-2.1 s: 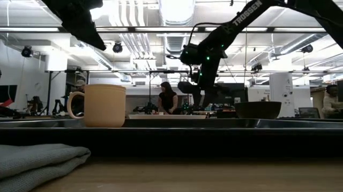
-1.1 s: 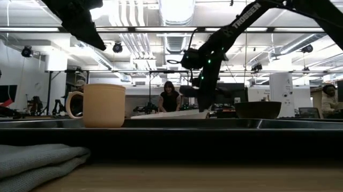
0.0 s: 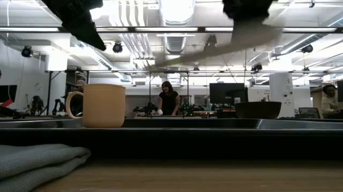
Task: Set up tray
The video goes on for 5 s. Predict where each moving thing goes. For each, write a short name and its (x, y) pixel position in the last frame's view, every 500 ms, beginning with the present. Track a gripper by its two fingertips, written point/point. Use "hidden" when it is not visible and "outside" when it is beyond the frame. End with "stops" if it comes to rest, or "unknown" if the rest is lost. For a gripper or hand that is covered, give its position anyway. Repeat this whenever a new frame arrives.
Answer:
white plate: (215, 49) (179, 89) (161, 112) (165, 115) (165, 120) stops
dark bowl: (258, 111) (258, 111) (258, 111) (258, 111) (258, 111) (258, 111) (258, 111) (258, 111) (268, 111) (229, 94) (191, 78)
robot's right gripper: (231, 49)/(231, 49) (211, 85)/(211, 85) (194, 99)/(194, 99) (200, 106)/(200, 106) (197, 104)/(201, 106) (225, 80)/(233, 80) (238, 91)/(248, 89) (241, 107)/(250, 107) (249, 108)/(249, 108) (241, 62)/(241, 62) (205, 37)/(205, 37)

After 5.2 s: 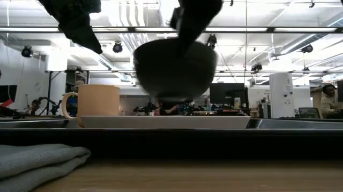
white plate: (166, 123) (166, 123) (166, 123) (167, 123) (167, 123) (167, 123) (164, 123) (157, 123) stops
dark bowl: (175, 71) (158, 87) (160, 99) (162, 100) (161, 99) (161, 99) (159, 99) (153, 99) stops
robot's left gripper: (100, 51)/(99, 49) (89, 59)/(89, 56) (90, 58)/(89, 56) (90, 58)/(89, 56) (90, 58)/(89, 56) (90, 58)/(89, 56) (90, 58)/(89, 56) (90, 58)/(89, 56) (91, 58)/(90, 56) stops
robot's right gripper: (178, 53)/(178, 54) (160, 77)/(160, 77) (175, 97)/(174, 98) (163, 63)/(159, 68) (217, 69)/(216, 70) (252, 106)/(252, 106) (247, 119)/(246, 119) (236, 117)/(236, 116) (211, 88)/(212, 88) (145, 10)/(147, 20) outside/(129, 10)

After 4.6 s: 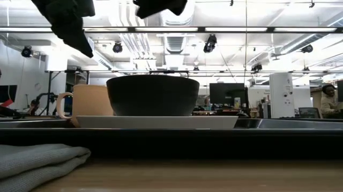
grey cloth napkin: (36, 165) (36, 165) (36, 165) (36, 165) (36, 165) (36, 165) (36, 165) (36, 165) (36, 165) (40, 161) (57, 140)
robot's right gripper: (137, 1)/(139, 14) (161, 2)/(131, 9) outside outside (85, 153)/(44, 116) (88, 170)/(50, 137) (89, 185)/(44, 146) outside/(11, 153) outside (17, 172)/(17, 172) (33, 43)/(33, 43)

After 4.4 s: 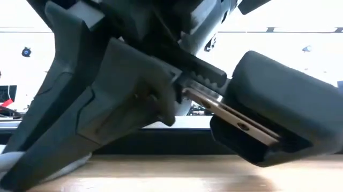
grey cloth napkin: (36, 165) (54, 144) (71, 123) (88, 101) (167, 55) (193, 53) (274, 67) (293, 49) (307, 30) (319, 39) (331, 47)
robot's left gripper: (95, 56)/(96, 54) (96, 56)/(96, 53) (95, 56)/(96, 53) (95, 57)/(95, 54) (94, 59)/(94, 57) (93, 60)/(93, 58) (94, 61)/(94, 58) (94, 60)/(95, 58) (92, 64)/(92, 63) stops
robot's right gripper: (10, 180)/(8, 178) (33, 71)/(33, 71) outside outside outside outside outside outside outside outside outside

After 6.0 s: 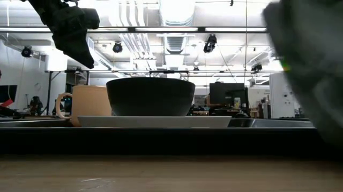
grey cloth napkin: (314, 69) (287, 85) (268, 109) (268, 110) (274, 113) (280, 117) (287, 120) (287, 120) (287, 120) (292, 117) (291, 108)
robot's left gripper: (91, 66)/(91, 64) (91, 72)/(91, 70) (98, 78)/(98, 76) (101, 71)/(102, 68) (101, 71)/(101, 68) (101, 70)/(101, 68) stops
robot's right gripper: outside (255, 56)/(255, 56) (242, 87)/(242, 87) (235, 85)/(236, 86) (243, 64)/(244, 71) (283, 69)/(286, 75) (299, 104)/(296, 104) (322, 114)/(315, 108) (326, 126)/(321, 117) (320, 118)/(320, 118) (301, 100)/(301, 100)

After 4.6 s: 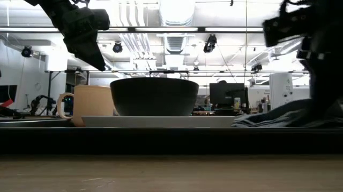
grey cloth napkin: (294, 115) (290, 107) (293, 110) (295, 113) (297, 116) (297, 116) (297, 116) (297, 116) (297, 116) (296, 115) (291, 117)
robot's right gripper: (315, 114)/(315, 114) (291, 96)/(291, 96) (291, 104)/(291, 104) (311, 109)/(306, 106) (307, 114)/(301, 108) (331, 97)/(311, 91) (339, 124)/(310, 100) (323, 133)/(301, 110) (312, 137)/(297, 119) (305, 124)/(305, 123) (269, 122)/(269, 122)

